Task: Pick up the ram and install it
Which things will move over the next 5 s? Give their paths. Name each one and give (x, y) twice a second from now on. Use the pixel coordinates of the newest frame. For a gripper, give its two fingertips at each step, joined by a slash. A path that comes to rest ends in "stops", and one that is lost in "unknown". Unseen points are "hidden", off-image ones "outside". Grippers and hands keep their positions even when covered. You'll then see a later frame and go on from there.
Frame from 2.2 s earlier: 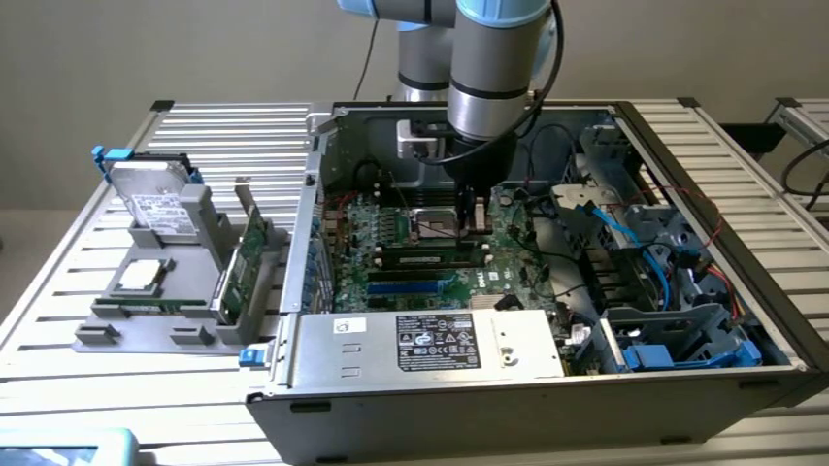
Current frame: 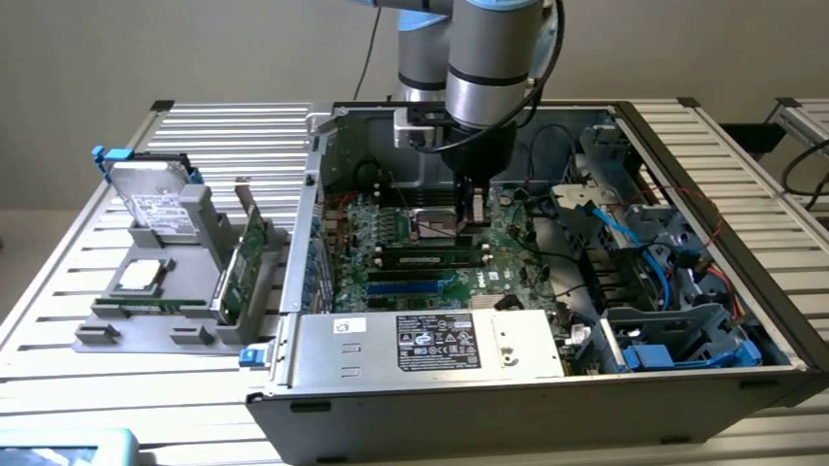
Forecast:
gripper: (463, 244)/(463, 245) (452, 244)/(452, 244) (436, 245)/(436, 245) (420, 245)/(420, 245) (406, 246)/(406, 246) (400, 248)/(400, 248) stops

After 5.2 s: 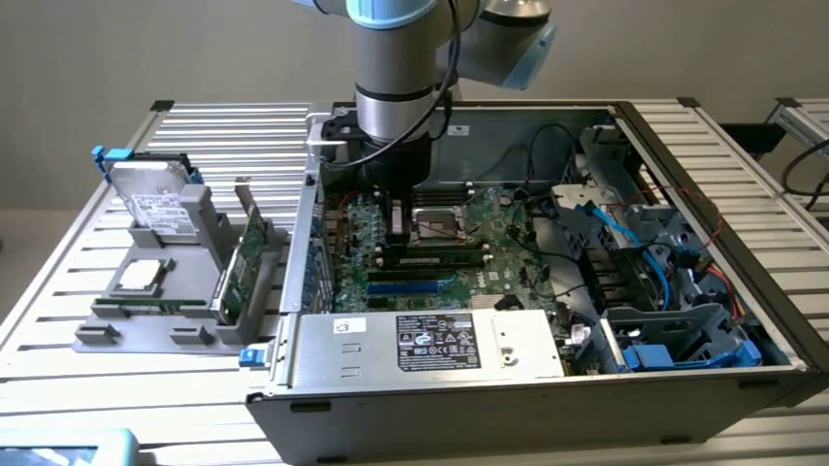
gripper: (397, 253)/(397, 254) (396, 254)/(396, 254) (396, 254)/(396, 254) (399, 248)/(399, 248) (410, 246)/(410, 246) (422, 246)/(422, 246) (431, 245)/(431, 246) stops

